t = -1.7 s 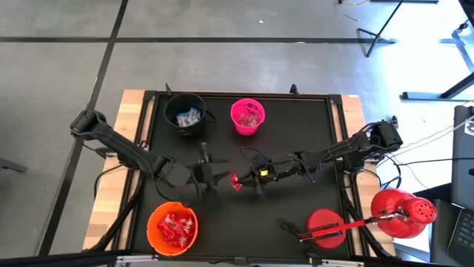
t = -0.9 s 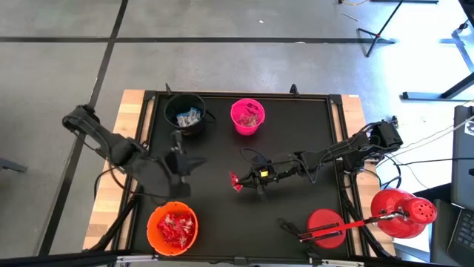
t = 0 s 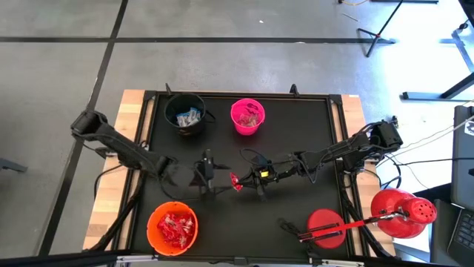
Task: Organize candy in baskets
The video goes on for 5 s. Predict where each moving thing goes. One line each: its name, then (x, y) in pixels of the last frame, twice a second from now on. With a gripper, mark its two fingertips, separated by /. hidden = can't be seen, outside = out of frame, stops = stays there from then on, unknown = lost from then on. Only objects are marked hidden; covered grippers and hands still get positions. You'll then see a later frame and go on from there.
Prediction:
red wrapped candy: (236, 182) (235, 181) (234, 180) (230, 181) (198, 190) (176, 211) (169, 234) (178, 234) stops
left gripper: (232, 168)/(233, 187) (238, 170)/(238, 188) (239, 175)/(238, 186) (234, 179)/(233, 184) (199, 187)/(198, 191) (177, 209)/(175, 212) (172, 232)/(168, 236) (183, 226)/(178, 236) (195, 190)/(194, 204) (192, 164)/(194, 179) (196, 147)/(196, 162)
right gripper: (236, 181)/(237, 184) (236, 180)/(237, 183) (236, 180)/(236, 183) (235, 179)/(237, 187) (236, 180)/(238, 190) (236, 181)/(238, 191) (236, 180)/(238, 191) (236, 180)/(238, 191) (241, 171)/(244, 183) (261, 153)/(262, 166) (276, 144)/(276, 157)

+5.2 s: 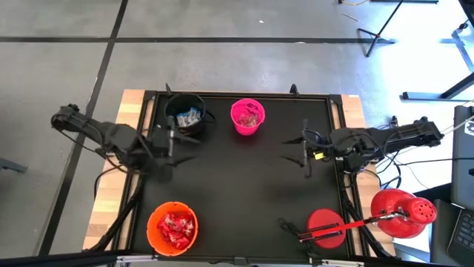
left gripper: (201, 142)/(198, 156) (178, 128)/(178, 140) (176, 130)/(175, 142) (174, 132)/(172, 144) (174, 135)/(173, 147) (179, 140)/(178, 152) (183, 145)/(182, 156) stops
right gripper: (281, 143)/(280, 156) (298, 135)/(298, 148) (304, 136)/(303, 148) (310, 136)/(309, 147) (312, 137)/(312, 148) (310, 139)/(311, 150) (308, 141)/(309, 152) (305, 144)/(306, 154) (302, 146)/(303, 155) stops

